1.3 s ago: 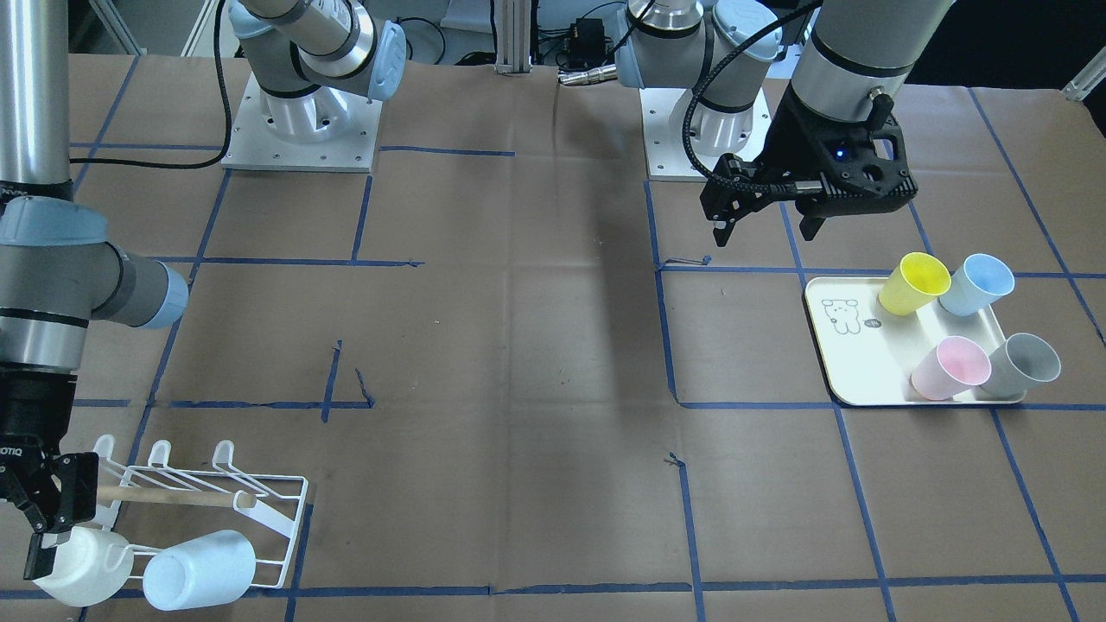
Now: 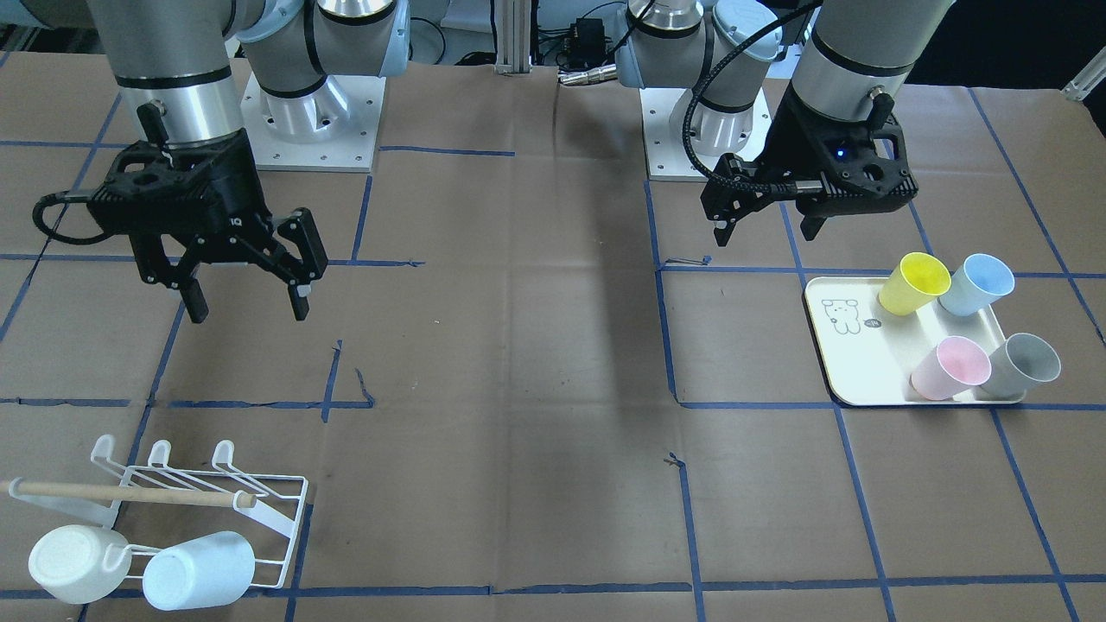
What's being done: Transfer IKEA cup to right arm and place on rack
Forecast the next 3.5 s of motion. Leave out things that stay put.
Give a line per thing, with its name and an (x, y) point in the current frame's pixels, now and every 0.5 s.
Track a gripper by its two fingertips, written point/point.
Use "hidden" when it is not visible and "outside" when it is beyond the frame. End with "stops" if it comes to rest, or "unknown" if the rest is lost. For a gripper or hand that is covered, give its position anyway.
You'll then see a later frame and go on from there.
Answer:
robot's right gripper: (299, 318)/(208, 320) (324, 227)/(241, 230) (324, 202)/(241, 202) stops

